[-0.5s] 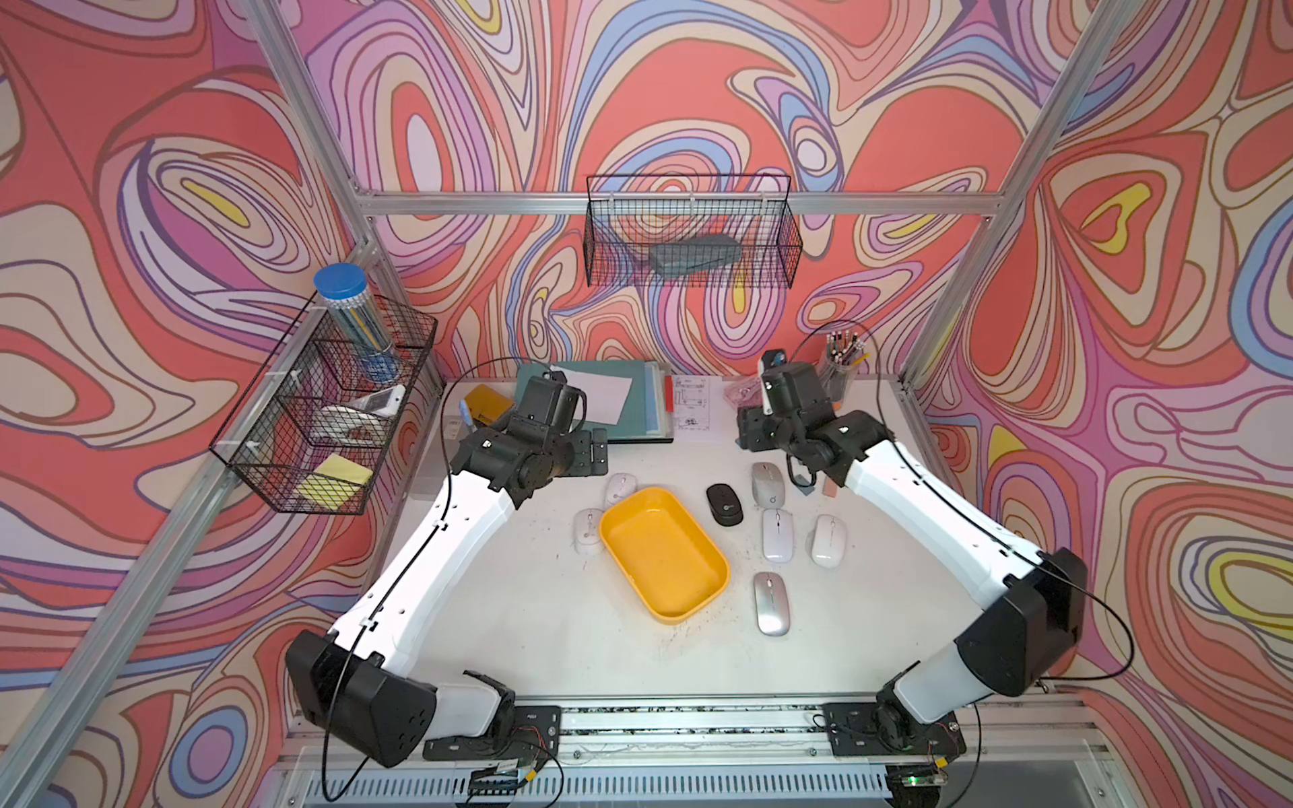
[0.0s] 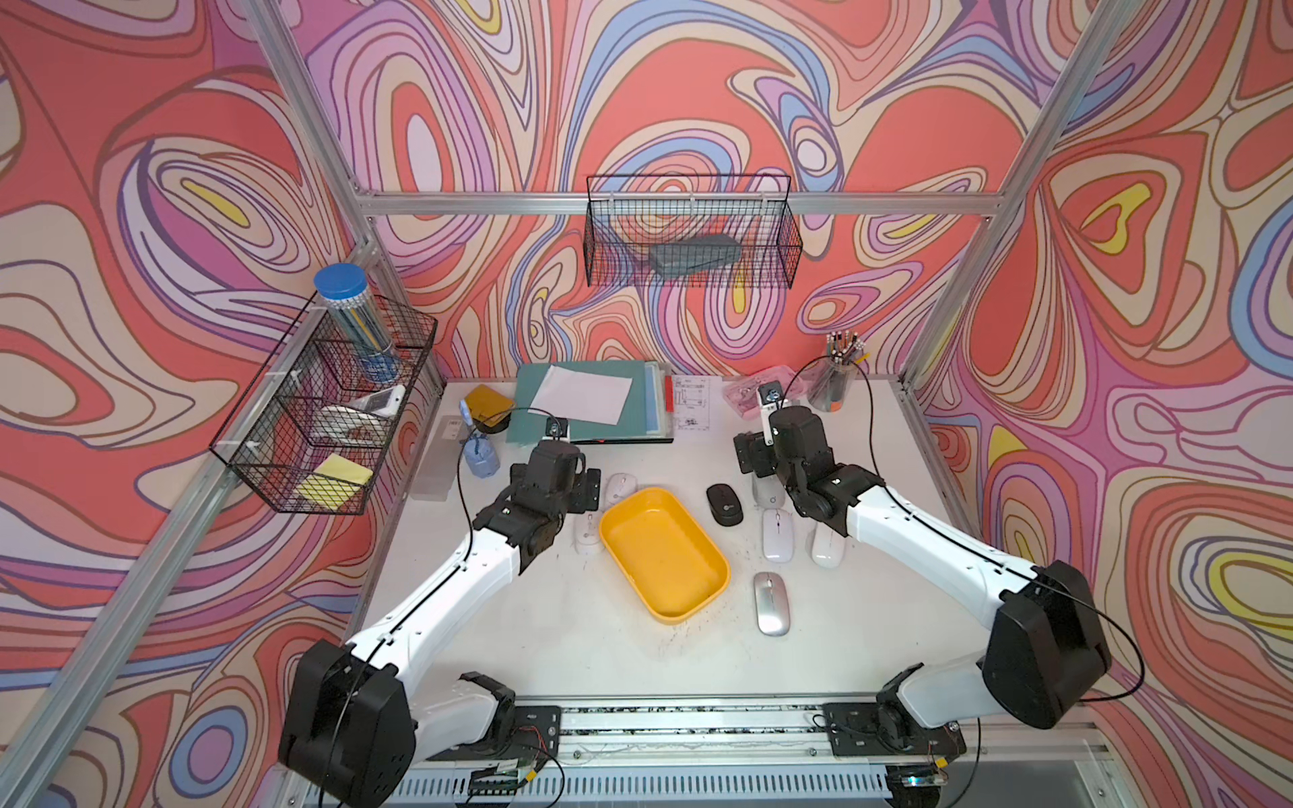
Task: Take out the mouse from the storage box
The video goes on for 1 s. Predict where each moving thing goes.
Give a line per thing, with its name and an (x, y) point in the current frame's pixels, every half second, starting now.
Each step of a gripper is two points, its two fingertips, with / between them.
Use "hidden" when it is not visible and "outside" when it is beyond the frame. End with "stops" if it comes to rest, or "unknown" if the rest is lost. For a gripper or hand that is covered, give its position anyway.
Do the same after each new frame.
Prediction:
robot's left gripper: (534, 470)/(588, 474) (497, 511)/(548, 507) (499, 496)/(551, 494)
robot's right gripper: (743, 437)/(794, 423) (818, 469)/(867, 472) (820, 469)/(868, 475)

